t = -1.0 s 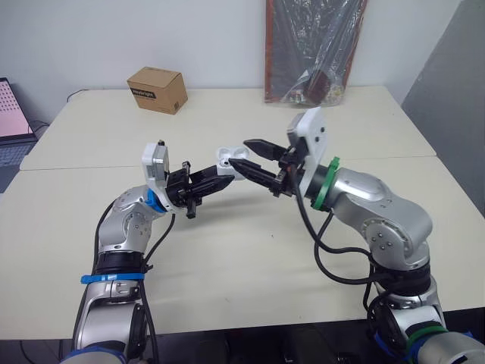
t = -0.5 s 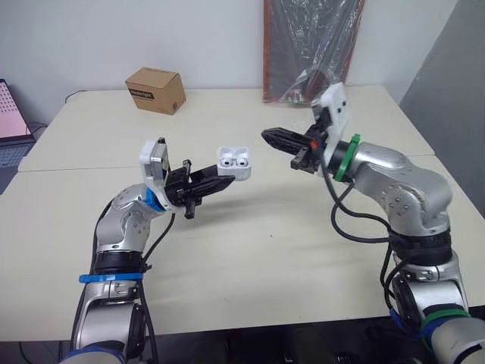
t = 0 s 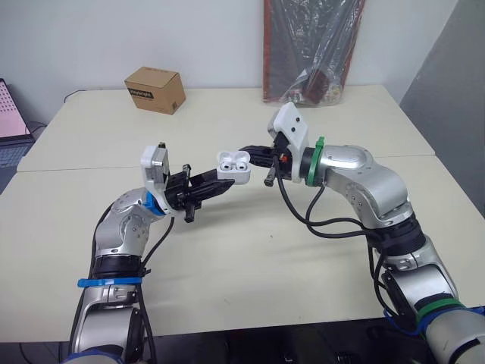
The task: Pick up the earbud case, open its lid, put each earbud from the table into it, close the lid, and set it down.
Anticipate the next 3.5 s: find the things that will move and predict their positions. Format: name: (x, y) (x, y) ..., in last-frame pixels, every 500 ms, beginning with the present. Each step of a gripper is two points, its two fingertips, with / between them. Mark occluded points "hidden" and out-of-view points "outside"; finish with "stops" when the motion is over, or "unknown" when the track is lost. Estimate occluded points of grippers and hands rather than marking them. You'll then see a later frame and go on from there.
white earbud case: (233, 168) (232, 172) (235, 171) (238, 187) (236, 191) stops
left gripper: (234, 180)/(230, 171) (234, 182)/(229, 172) (237, 178)/(233, 171) (239, 192)/(235, 186) (238, 199)/(233, 192) (228, 207)/(217, 196) (215, 215)/(197, 202) (208, 220)/(186, 206)
right gripper: (238, 152)/(240, 149) (233, 152)/(235, 149) (262, 163)/(264, 161) (280, 183)/(282, 180) (279, 188)/(282, 185) (281, 200)/(283, 198) (283, 216)/(285, 214) (284, 225)/(286, 223)

